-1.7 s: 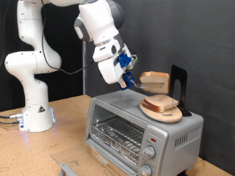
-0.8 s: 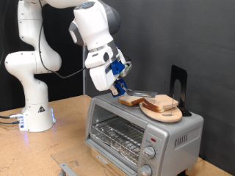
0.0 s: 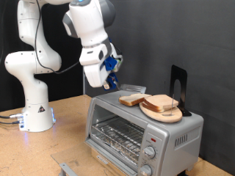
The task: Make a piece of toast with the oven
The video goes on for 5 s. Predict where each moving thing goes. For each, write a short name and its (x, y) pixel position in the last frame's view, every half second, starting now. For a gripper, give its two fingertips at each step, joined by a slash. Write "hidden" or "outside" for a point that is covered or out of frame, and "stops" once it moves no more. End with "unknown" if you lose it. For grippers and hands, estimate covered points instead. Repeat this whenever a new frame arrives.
slice of bread: (135, 99) (135, 99) (135, 99) (135, 99) (135, 99) (137, 99) (141, 99) (144, 98) (146, 98) stops
slotted spatula with blue grip block: (117, 84) (102, 78) (93, 78) (86, 82) (89, 86) (95, 88) (101, 89) (106, 90) (108, 90) (107, 90) (101, 86)
gripper: (108, 87)/(112, 81) (90, 79)/(94, 73) (84, 79)/(87, 74) (78, 82)/(81, 77) (82, 88)/(85, 82) (87, 89)/(91, 85) (94, 90)/(98, 85) (99, 91)/(103, 86) (101, 92)/(105, 87) (100, 92)/(104, 87) (92, 90)/(95, 84)

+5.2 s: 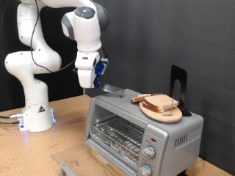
slice of bread: (146, 99) (146, 99) (146, 99) (146, 99) (143, 98) (140, 98) (139, 98) (138, 98) (136, 98) (132, 99) (130, 101)
slotted spatula with blue grip block: (99, 84) (112, 72) (118, 74) (125, 80) (125, 86) (123, 88) (121, 88) (119, 87) (118, 87) (118, 90) (117, 93)
gripper: (93, 86)/(95, 80) (104, 73)/(107, 68) (110, 72)/(115, 68) (117, 79)/(123, 75) (117, 87)/(123, 83) (115, 89)/(121, 85) (110, 90)/(115, 86) (108, 89)/(113, 85) (110, 89)/(115, 84) (109, 91)/(114, 87) (110, 96)/(114, 93)

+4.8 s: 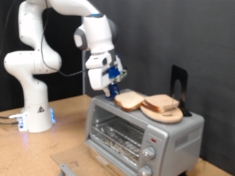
slice of bread: (130, 101) (130, 101) (129, 101) (127, 104) (122, 109) (109, 141) (97, 173) stops
slotted spatula with blue grip block: (117, 92) (117, 94) (116, 95) (112, 96) (109, 98) (107, 97) (102, 94) (88, 86) (75, 86) (59, 92) (43, 103)
gripper: (109, 94)/(114, 91) (110, 96)/(113, 93) (110, 96)/(113, 93) (105, 99)/(109, 96) (103, 100)/(106, 97) (101, 101)/(103, 98) (97, 96)/(100, 92) (79, 88)/(83, 83) (71, 89)/(72, 85) (53, 96)/(52, 92) (41, 105)/(38, 102)

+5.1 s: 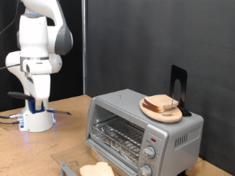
slice of bread: (97, 173) (97, 173) (97, 173) (97, 173) (97, 173) (97, 173) (98, 173) (106, 171) (109, 170) (113, 170) (114, 170)
slotted spatula with blue grip block: (39, 105) (32, 126) (29, 149) (36, 166) (41, 169) (44, 170) (48, 170) (57, 167) (60, 165) (64, 166) (69, 166)
gripper: (38, 108)/(35, 105) (27, 127)/(27, 123) (26, 151)/(26, 145) (32, 169)/(33, 161) (38, 171)/(38, 163) (40, 171)/(40, 163) (43, 172)/(43, 164) (55, 169)/(54, 161) (58, 168)/(58, 159) (59, 168)/(59, 160) (66, 169)/(64, 162)

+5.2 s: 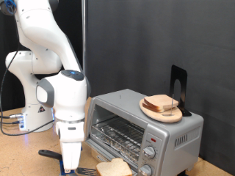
slice of bread: (114, 170) (116, 170) (117, 170) (117, 170) (110, 161) (103, 152) (96, 143) (89, 136) (86, 137) (91, 136) (108, 134)
slotted spatula with blue grip block: (71, 166) (77, 168) (88, 168) (89, 168) (83, 159) (77, 150) (71, 142) (64, 137) (61, 137) (63, 136) (73, 134)
gripper: (67, 169)/(66, 162) (73, 171)/(72, 164) (85, 171)/(83, 165) (88, 171)/(86, 165) (85, 171)/(86, 165) (78, 154)/(80, 149) (65, 146)/(67, 140) (59, 142)/(58, 136) (54, 141)/(52, 136) (61, 139)/(57, 135) (77, 131)/(71, 128)

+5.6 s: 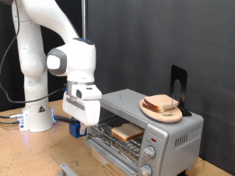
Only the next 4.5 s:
slotted spatula with blue grip block: (84, 130) (76, 131) (71, 130) (71, 117) (72, 103) (88, 92) (103, 86) (110, 87) (115, 88) (120, 91)
gripper: (80, 133)/(75, 129) (76, 138)/(72, 134) (68, 135)/(65, 130) (69, 119)/(65, 116) (69, 109)/(66, 106) (88, 96)/(84, 93) (101, 89)/(99, 85) (108, 91)/(105, 88) (112, 90)/(109, 87) (118, 94)/(115, 91)

